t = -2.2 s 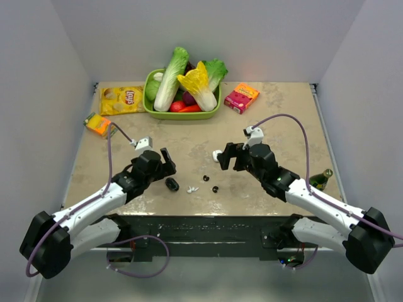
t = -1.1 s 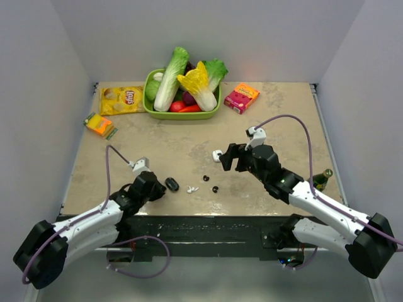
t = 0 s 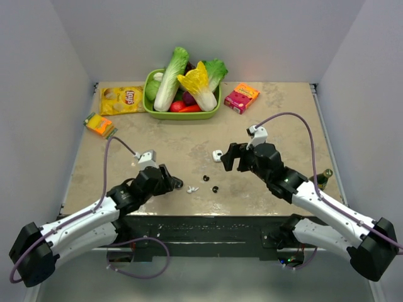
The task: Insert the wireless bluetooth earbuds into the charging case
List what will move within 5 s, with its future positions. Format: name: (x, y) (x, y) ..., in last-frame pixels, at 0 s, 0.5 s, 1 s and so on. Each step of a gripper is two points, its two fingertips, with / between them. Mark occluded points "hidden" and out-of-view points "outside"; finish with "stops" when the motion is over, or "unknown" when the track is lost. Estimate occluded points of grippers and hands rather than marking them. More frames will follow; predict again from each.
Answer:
black charging case: (176, 183) (176, 183) hidden hidden hidden hidden hidden (192, 160) (199, 168) (201, 172) (201, 172)
robot's left gripper: (164, 183)/(175, 181) (158, 174)/(179, 175) (163, 178)/(182, 183) (166, 179)/(184, 185) (168, 179)/(185, 186) (168, 180)/(184, 186) (170, 177)/(185, 182) (187, 156)/(200, 166) (199, 161)/(208, 177) stops
robot's right gripper: (221, 157)/(241, 153) (218, 158)/(237, 153) (217, 160)/(236, 154) (217, 160)/(235, 154) (217, 161)/(235, 154) (217, 160)/(235, 154) (217, 160)/(235, 154) (213, 142)/(235, 136) (206, 162)/(224, 152) (200, 172)/(216, 161) (201, 175)/(217, 165)

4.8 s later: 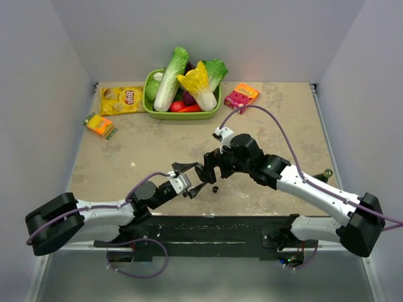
black charging case: (201, 172) (201, 172) (201, 172) (201, 172) (201, 172) (202, 171) (209, 166) (211, 171) (211, 182) (208, 188) (206, 189)
robot's left gripper: (199, 164)/(209, 180) (198, 164)/(208, 180) (197, 165)/(207, 180) (196, 164)/(207, 180) (196, 164)/(207, 179) (196, 164)/(207, 179) (196, 162)/(211, 181) (204, 177)/(213, 199) (207, 175)/(211, 194) (209, 176)/(213, 194) (206, 176)/(210, 196)
robot's right gripper: (201, 175)/(217, 164) (202, 173)/(218, 164) (206, 169)/(221, 161) (203, 168)/(212, 162) (203, 168)/(210, 164) (206, 167)/(207, 167) (214, 160)/(214, 160) (215, 165)/(215, 164) (215, 175)/(215, 174) (211, 181)/(211, 180) (207, 183)/(208, 182)

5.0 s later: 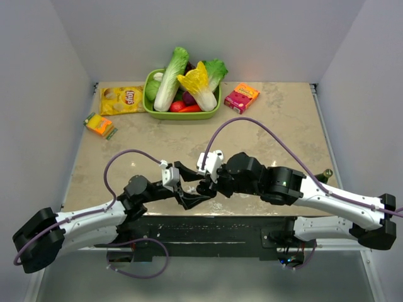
robot's left gripper: (206, 176)/(210, 196) (205, 175)/(210, 195) (206, 177)/(209, 196) (207, 177)/(210, 197) (208, 180)/(210, 195) (209, 180)/(210, 197) (210, 184)/(211, 197) (212, 186)/(212, 196) (212, 185)/(212, 198) (212, 189)/(212, 196) (210, 186)/(211, 193)
robot's right gripper: (208, 183)/(208, 182) (208, 181)/(209, 181) (209, 180)/(209, 179) (209, 181)/(209, 180) (209, 180)/(209, 180) (209, 180)/(209, 180) (209, 181)/(209, 180) (209, 181)/(209, 181) (209, 181)/(209, 181) (209, 182)/(209, 181) (202, 182)/(211, 164)

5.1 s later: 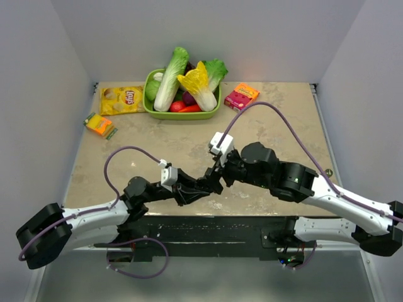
black charging case: (205, 184) (183, 175) (185, 173) (186, 173) stops
robot's left gripper: (209, 186)/(209, 192) (188, 176)/(190, 182) (189, 173)/(191, 179) (190, 174)/(192, 180) (191, 174)/(194, 180) stops
robot's right gripper: (201, 178)/(213, 158) (216, 186)/(226, 178) (218, 184)/(224, 181) (214, 189)/(214, 189) (214, 195)/(214, 195) (217, 190)/(217, 190) (213, 184)/(221, 180) (209, 188)/(216, 184) (209, 189)/(215, 185) (209, 188)/(216, 184) (213, 186)/(219, 183)

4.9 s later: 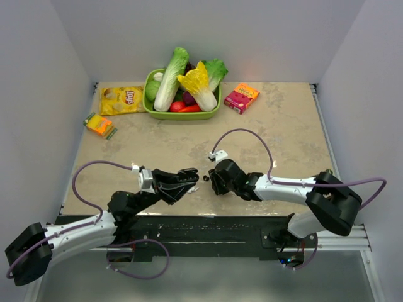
black charging case: (188, 175) (190, 176) (190, 176) (191, 176) (194, 180) (199, 199) (201, 207) stops
black earbud: hidden hidden hidden (218, 179) (214, 189) hidden hidden hidden hidden hidden hidden
robot's left gripper: (193, 176)/(195, 181) (194, 176)/(196, 182) (194, 176)/(196, 182) (194, 176)/(196, 181) (196, 178)/(198, 184) (204, 204)/(204, 209) (203, 214)/(201, 219) (205, 210)/(203, 216) (206, 208)/(204, 214) (207, 209)/(204, 215) (207, 211)/(204, 218)
robot's right gripper: (213, 186)/(218, 183) (219, 187)/(221, 185) (222, 180)/(222, 180) (214, 181)/(214, 181) (219, 189)/(219, 189) (214, 204)/(214, 204) (211, 211)/(211, 211) stops

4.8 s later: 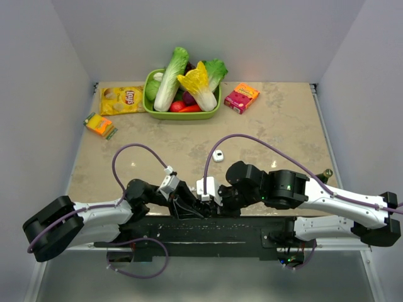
black charging case: (201, 208) (202, 210) (202, 209) (204, 209) (205, 209) (205, 209) (205, 209) (204, 209) (204, 205) (205, 202) (204, 201)
robot's right gripper: (212, 214)/(212, 214) (212, 213)/(212, 213) (213, 212)/(213, 212) (213, 210)/(213, 210) (212, 212)/(212, 203) (211, 214)/(212, 202) (208, 211)/(209, 197) (205, 211)/(207, 197) (206, 208)/(209, 192) (207, 202)/(211, 189) (207, 202)/(212, 189)

